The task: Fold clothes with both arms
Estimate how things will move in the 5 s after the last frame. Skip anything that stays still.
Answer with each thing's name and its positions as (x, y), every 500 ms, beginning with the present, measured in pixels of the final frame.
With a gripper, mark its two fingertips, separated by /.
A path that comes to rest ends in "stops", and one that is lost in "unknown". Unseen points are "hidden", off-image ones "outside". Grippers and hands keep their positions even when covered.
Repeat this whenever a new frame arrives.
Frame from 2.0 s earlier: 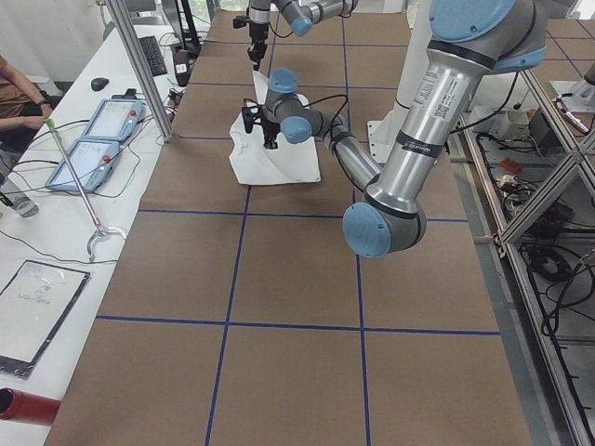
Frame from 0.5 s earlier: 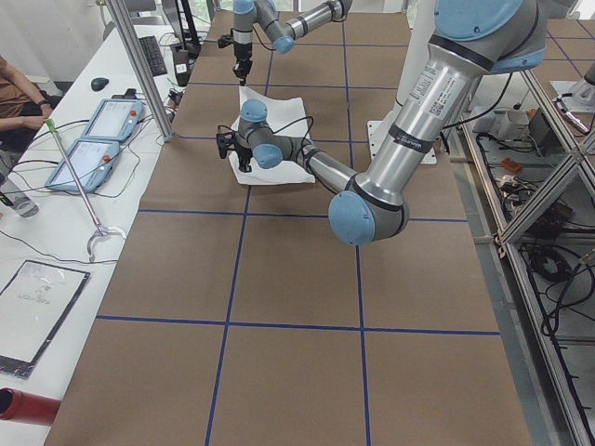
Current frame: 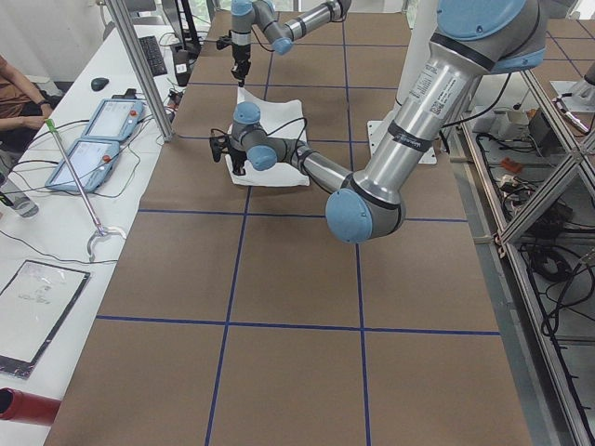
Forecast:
white cloth: (267, 141) (267, 143) (267, 145) (267, 145) (268, 145) (268, 145) (268, 145) (269, 144) (274, 137) (289, 121) (313, 113)
robot's left gripper: (236, 175)/(236, 174) (235, 170)/(234, 169) (232, 172)/(231, 165) (229, 177)/(225, 157) (230, 173)/(226, 152) (230, 169)/(226, 148) stops
robot's right gripper: (242, 87)/(243, 87) (240, 87)/(241, 87) (239, 88)/(243, 86) (246, 87)/(253, 82) (275, 93)/(281, 87) (290, 102)/(294, 95) (295, 107)/(298, 101) (297, 108)/(298, 105) (295, 96)/(295, 96) (317, 79)/(317, 78) (358, 75)/(358, 75)

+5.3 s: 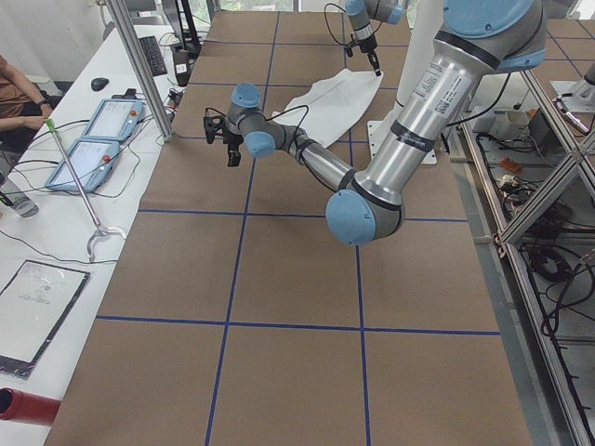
white cloth: (328, 107) (332, 107) (332, 107) (332, 107) (332, 107) (332, 107) (332, 106) (327, 109) (317, 116) (303, 123) (279, 133)
robot's left gripper: (230, 166)/(226, 145) (233, 163)/(229, 142) (274, 147)/(268, 128) (313, 141)/(303, 124) (331, 147)/(321, 132) (330, 150)/(321, 137) (328, 148)/(322, 140) (325, 144)/(324, 144) (309, 144)/(308, 143) (268, 153)/(267, 152) (225, 157)/(224, 156)
robot's right gripper: (380, 77)/(379, 76) (377, 81)/(374, 78) (332, 60)/(331, 59) (315, 46)/(315, 46) (313, 45)/(314, 46) (313, 45)/(313, 46) (312, 45)/(313, 45) (312, 44)/(313, 45) (310, 44)/(311, 44) (305, 46)/(307, 46) (302, 50)/(304, 49)

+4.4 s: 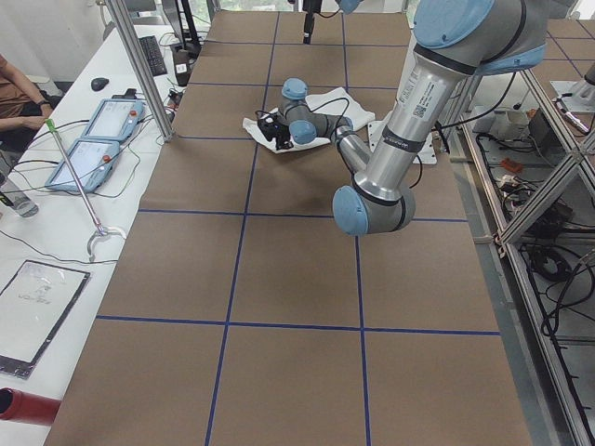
white cloth: (310, 121) (285, 131) (263, 140) stops
robot's left gripper: (280, 149)/(279, 148) (235, 157)/(234, 157) (207, 150)/(207, 149) (198, 149)/(196, 139) (203, 157)/(200, 137) (230, 159)/(228, 138) (258, 153)/(256, 131) (262, 155)/(259, 133) stops
robot's right gripper: (307, 45)/(308, 45) (302, 49)/(304, 49) (301, 51)/(303, 51) (299, 54)/(301, 53) (293, 66)/(296, 62) (300, 99)/(298, 87) (306, 124)/(301, 109) (311, 126)/(305, 112) stops

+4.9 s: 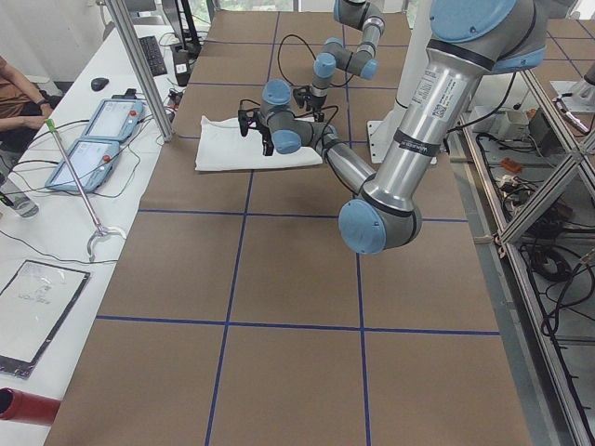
robot's right gripper: (316, 127)/(309, 112) (311, 121)/(305, 107) (315, 101)/(309, 87) (305, 98)/(300, 85) (291, 120)/(285, 106) (293, 129)/(286, 115) (293, 129)/(286, 115) (292, 126)/(285, 112) (293, 124)/(286, 111) (289, 120)/(283, 106) (291, 101)/(284, 88)

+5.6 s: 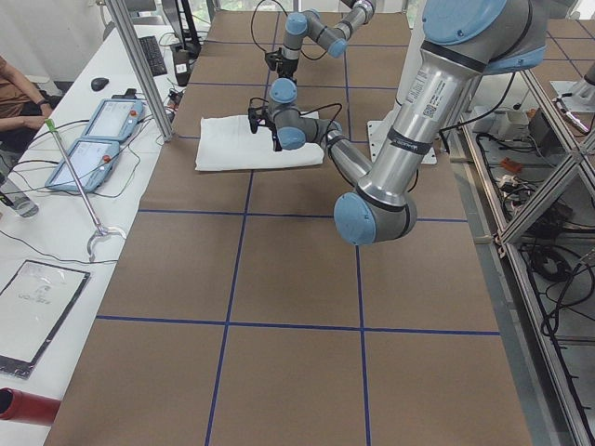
robot's left gripper: (275, 149)/(272, 129) (291, 151)/(287, 132) (309, 161)/(302, 144) (317, 167)/(310, 151) (323, 164)/(317, 150) (322, 166)/(317, 153) (320, 162)/(317, 156) (319, 151)/(319, 151) (320, 145)/(320, 144) stops
robot's right gripper: (288, 98)/(281, 86) (295, 97)/(288, 87) (297, 95)/(293, 86) (297, 95)/(293, 86) (297, 95)/(294, 86) (297, 95)/(294, 86) (298, 95)/(294, 86) (299, 96)/(296, 87) (312, 110)/(316, 101) (320, 117)/(328, 108) (317, 120)/(326, 110)

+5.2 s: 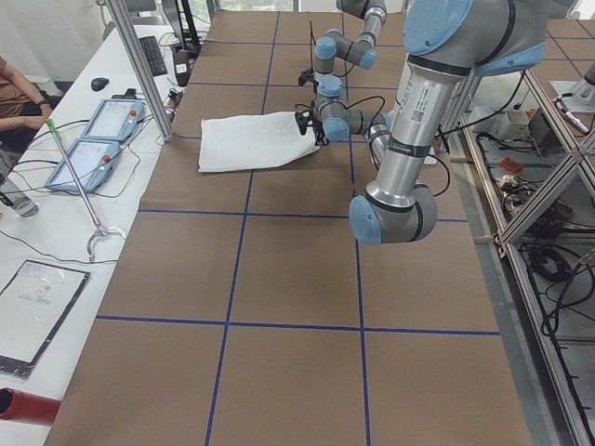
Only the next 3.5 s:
white cloth: (260, 140) (260, 140) (260, 140) (260, 140) (260, 140) (268, 139) (280, 137) (293, 135)
robot's left gripper: (318, 145)/(317, 144) (318, 145)/(317, 145) (317, 145)/(317, 145) (316, 145)/(316, 145) (316, 145)/(315, 144) (315, 145)/(315, 144) (317, 141)/(317, 140) (338, 130)/(338, 129)
robot's right gripper: (316, 120)/(325, 110) (314, 123)/(322, 113) (314, 125)/(322, 114) (315, 125)/(321, 117) (316, 125)/(320, 120) (317, 124)/(318, 123) (319, 118)/(320, 118) (341, 104)/(341, 104)

